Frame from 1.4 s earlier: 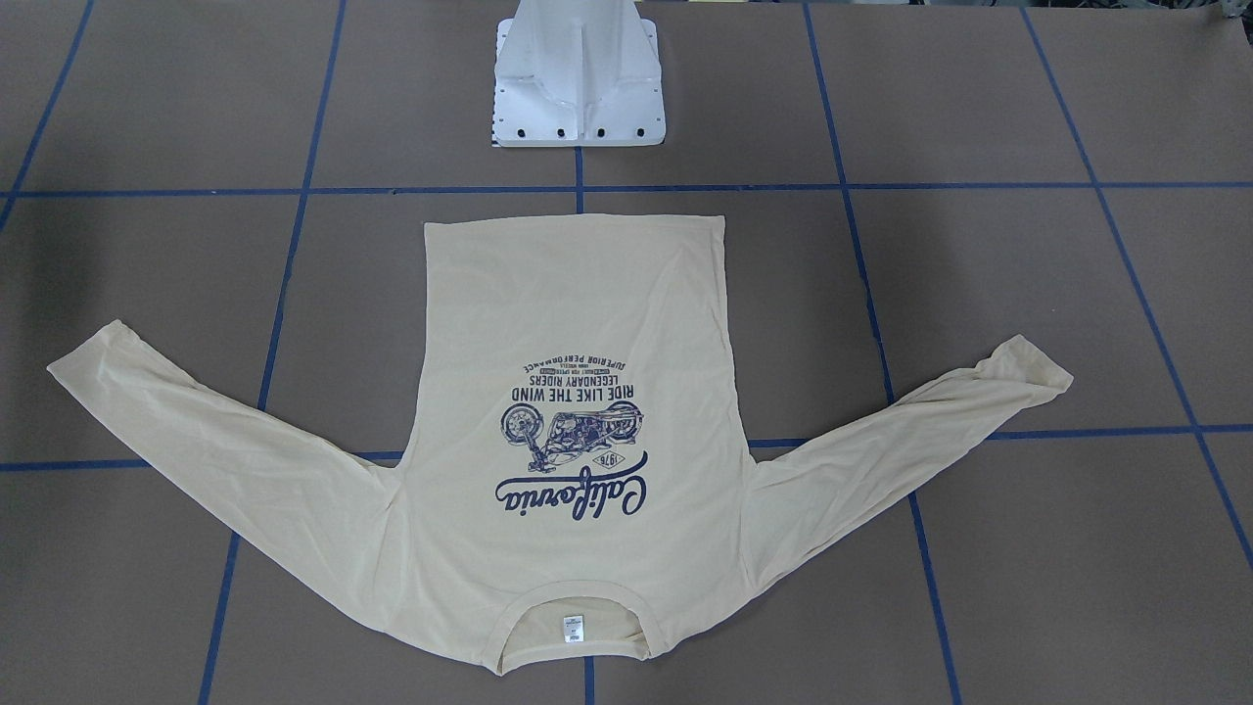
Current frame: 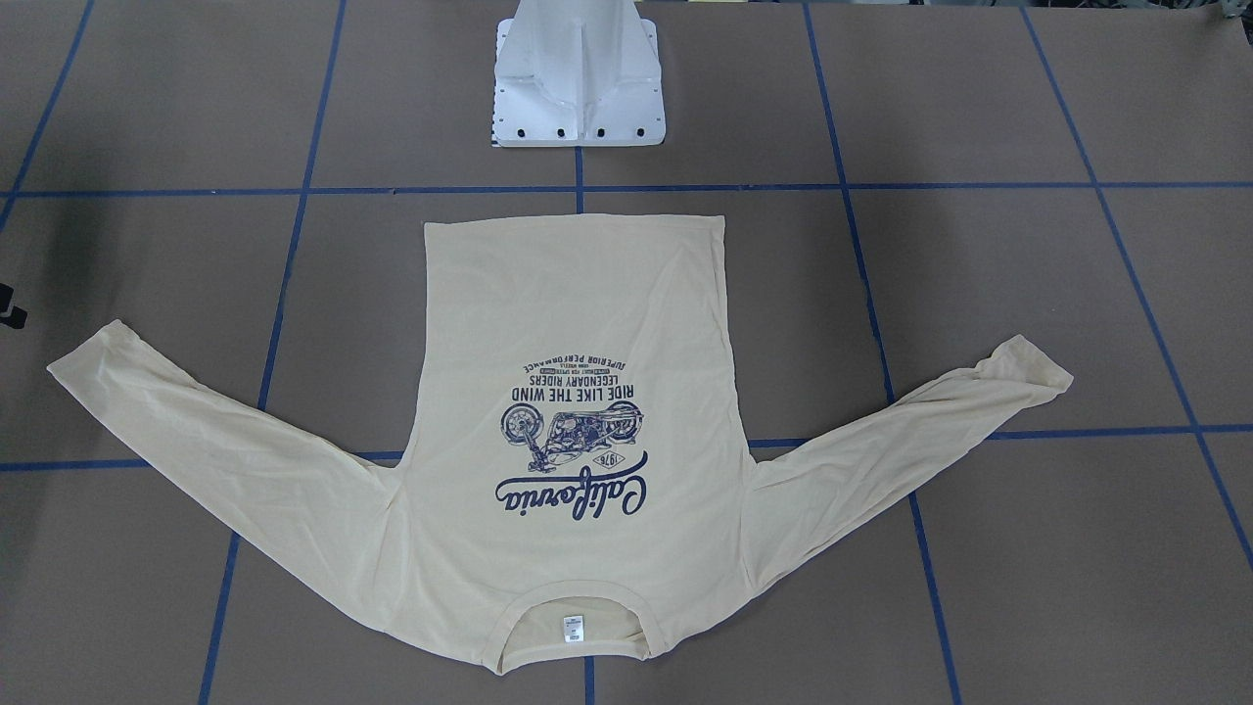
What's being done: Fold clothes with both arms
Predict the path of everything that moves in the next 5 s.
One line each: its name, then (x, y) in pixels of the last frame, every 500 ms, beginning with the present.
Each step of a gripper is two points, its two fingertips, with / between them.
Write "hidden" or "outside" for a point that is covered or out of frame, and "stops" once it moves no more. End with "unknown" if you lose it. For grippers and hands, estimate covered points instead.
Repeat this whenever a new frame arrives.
cream long-sleeve shirt: (564, 454) (564, 454) (564, 454) (564, 454) (572, 455) (587, 458) (602, 460) (612, 459) stops
robot's left gripper: outside outside outside outside outside outside outside outside outside outside (1213, 323)/(1137, 294)
robot's right gripper: (25, 324)/outside (68, 381)/(9, 375) (81, 373)/(24, 367) (82, 369)/(40, 362) (82, 366)/(82, 366) (178, 384)/(178, 384) (480, 415)/(479, 414) (706, 419)/(705, 418) (789, 423)/(783, 422) (841, 456)/(787, 440) (741, 457)/(672, 431)

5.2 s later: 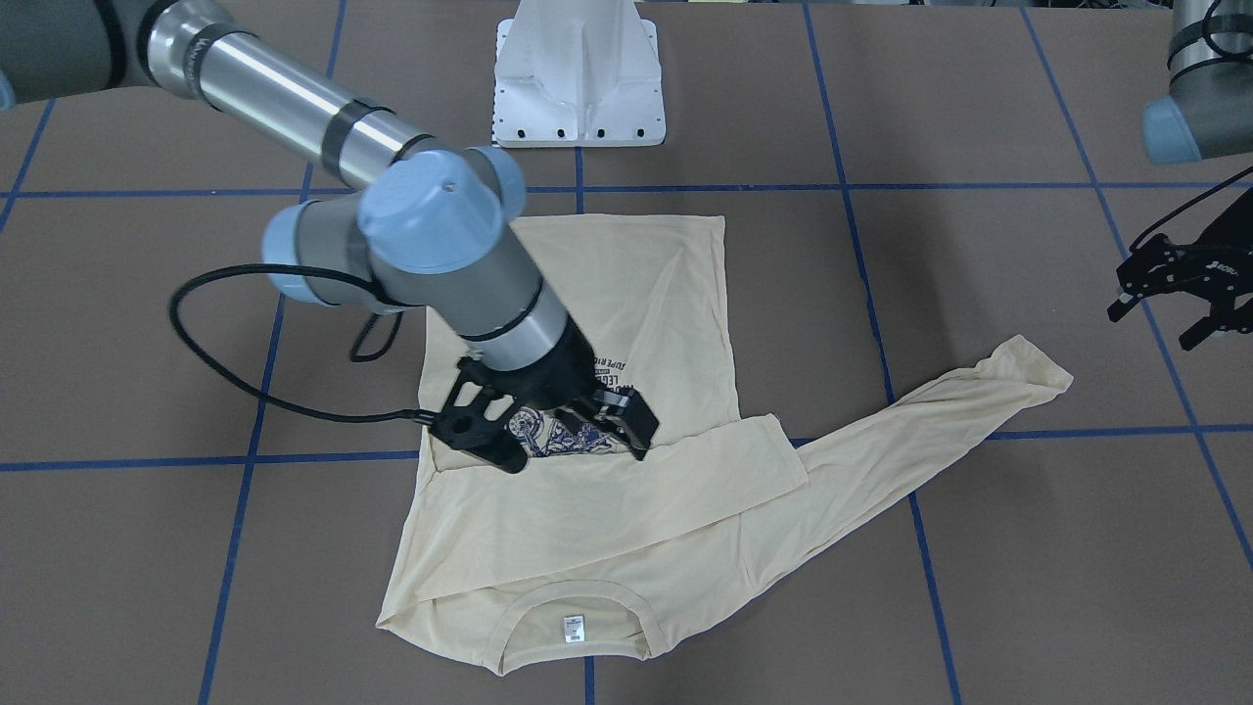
cream long-sleeve shirt: (619, 458) (619, 458) (619, 458) (618, 458) (616, 458) (615, 458) (605, 457) (595, 456) (588, 454) (582, 452) (578, 450)
robot's left gripper: (1181, 344)/(1111, 317) (1109, 383)/(1064, 365) (1093, 391)/(1059, 379) (1086, 389)/(1053, 377) (1074, 384)/(1049, 375) (1031, 365)/(1031, 365) (918, 366)/(918, 366) (660, 382)/(660, 382) (452, 420)/(452, 420) (396, 433)/(394, 433) (397, 432)/(352, 436)
robot's right gripper: (645, 454)/(583, 431) (485, 446)/(428, 431) (473, 441)/(414, 428) (471, 441)/(413, 428) (472, 440)/(414, 427) (445, 436)/(387, 423) (287, 439)/(227, 428) (175, 444)/(112, 437) (132, 440)/(68, 433) (128, 444)/(64, 436) (160, 438)/(100, 426)

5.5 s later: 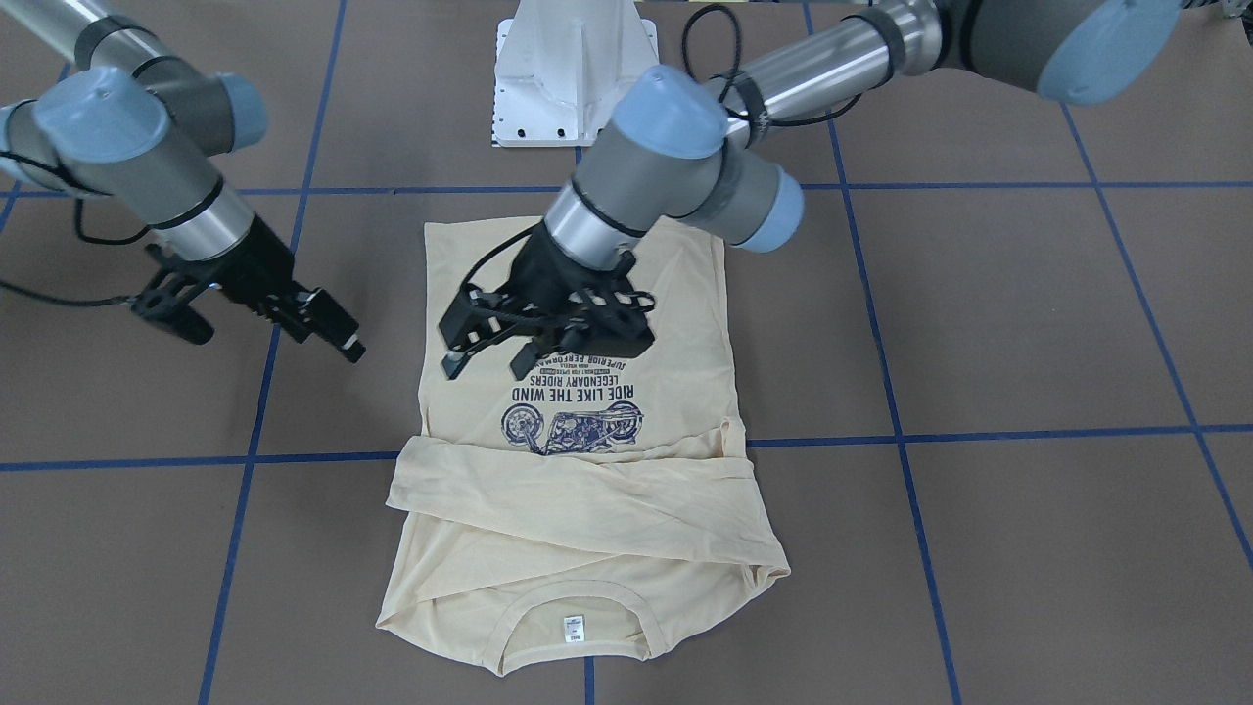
cream long-sleeve shirt: (578, 450) (578, 450) (578, 450) (578, 450) (578, 450) (577, 450) (571, 442) (565, 434) stops
robot's left gripper: (513, 375)/(450, 372) (667, 311)/(611, 297) (677, 312)/(622, 298) (677, 315)/(622, 302) (679, 316)/(624, 303) (679, 316)/(624, 303) (681, 315)/(627, 303) (690, 280)/(642, 277) (712, 253)/(670, 256) (721, 230)/(685, 235) (705, 206)/(673, 212)
robot's right gripper: (356, 357)/(307, 339) (459, 286)/(418, 267) (460, 260)/(423, 239) (448, 241)/(414, 221) (451, 235)/(418, 215) (444, 234)/(422, 221) (423, 218)/(423, 218) (412, 193)/(412, 193) (406, 180)/(405, 180) stops

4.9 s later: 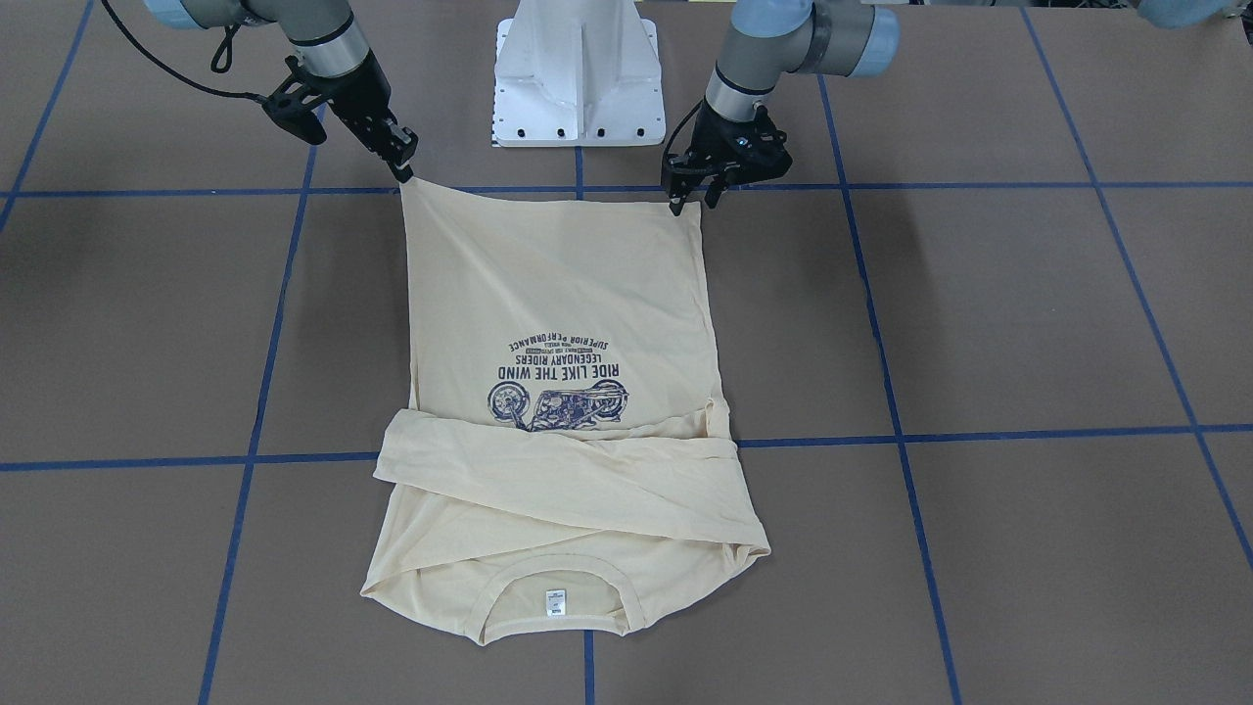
cream long-sleeve shirt: (560, 427) (560, 426) (560, 423) (561, 373) (562, 363) (563, 387) (564, 410) (564, 423) (564, 430) stops
robot's left gripper: (707, 210)/(674, 216) (700, 205)/(674, 210) (687, 187)/(687, 187) (683, 130)/(683, 130) (684, 100)/(683, 100) (706, 192)/(705, 192) (740, 325)/(740, 325) (750, 384)/(749, 384) (745, 450)/(744, 450) (748, 469)/(748, 469) (746, 474)/(746, 475)
robot's right gripper: (407, 179)/(407, 179) (408, 178)/(408, 178) (412, 174)/(411, 174) (433, 130)/(432, 130) (419, 124)/(418, 124) (403, 241)/(403, 240) (349, 360)/(348, 359) (347, 444)/(346, 443) (360, 493)/(360, 492) (371, 512)/(370, 512) (380, 516)/(377, 514)

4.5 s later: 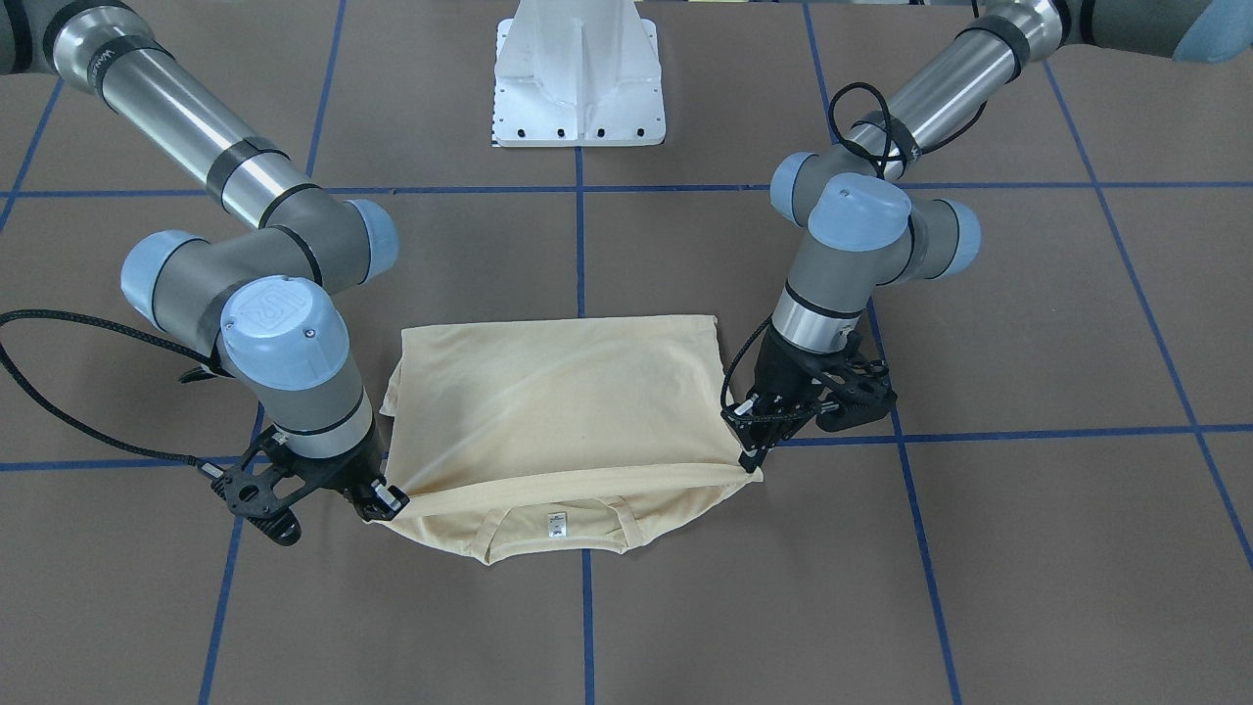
robot's left gripper: (748, 468)/(748, 468) (746, 474)/(746, 474) (749, 471)/(734, 475) (754, 448)/(738, 450) (760, 429)/(744, 430) (763, 429)/(747, 430) (767, 430)/(752, 431) (777, 432)/(761, 434) (783, 432)/(767, 434) stops
robot's right gripper: (370, 511)/(370, 511) (379, 516)/(377, 514) (414, 525)/(372, 495) (394, 430)/(354, 401) (412, 350)/(383, 322) (423, 330)/(397, 305) (422, 336)/(396, 312) (413, 335)/(406, 328) (415, 330)/(415, 330) (398, 324)/(396, 323) (418, 337)/(396, 317)

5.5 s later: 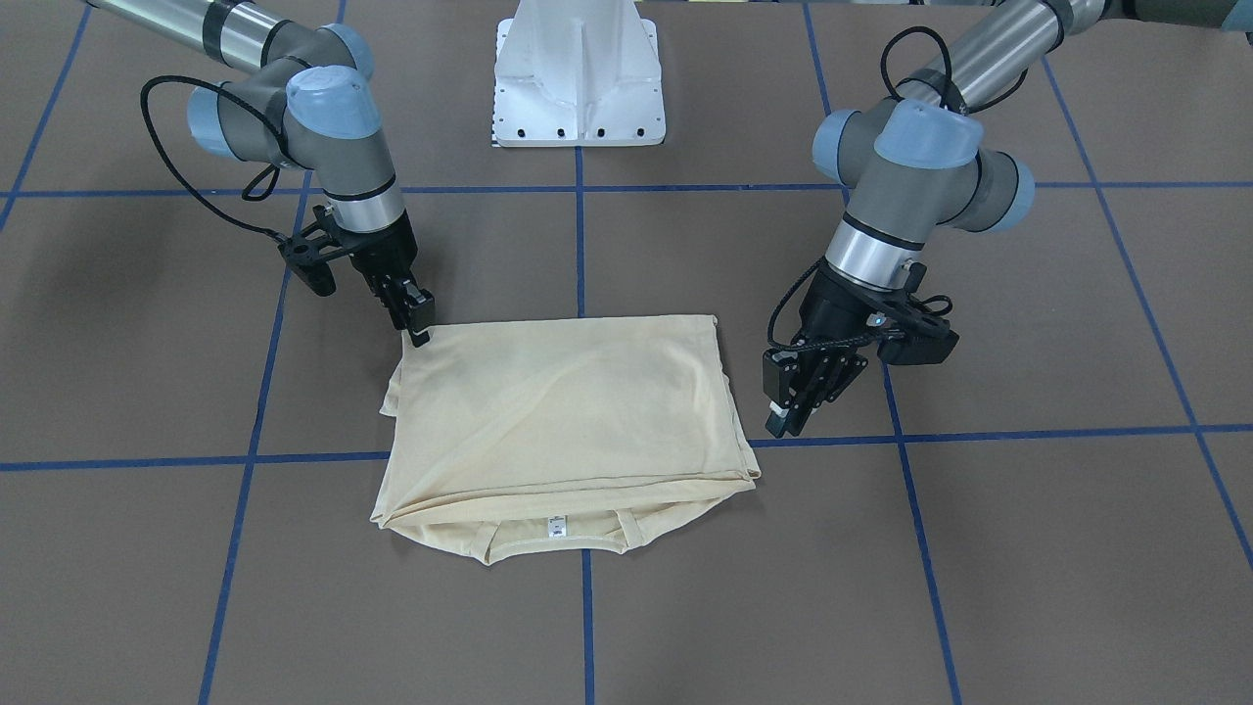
cream long-sleeve shirt: (564, 433) (550, 414) (537, 396) (519, 353) (501, 310) (486, 272) (486, 272) (486, 272) (486, 272) (493, 275) (504, 279)
robot's left gripper: (788, 433)/(773, 435) (788, 434)/(773, 435) (784, 431)/(769, 432) (755, 404)/(740, 404) (697, 342)/(681, 342) (677, 279)/(656, 280) (675, 266)/(655, 268) (677, 271)/(654, 273) (677, 274)/(653, 277) (667, 277)/(643, 280) (656, 281)/(649, 282)
robot's right gripper: (423, 344)/(403, 326) (412, 337)/(411, 337) (409, 267)/(408, 267) (440, 142)/(439, 142) (450, 105)/(433, 99) (427, 176)/(385, 158) (403, 273)/(359, 250) (401, 286)/(357, 263) stops

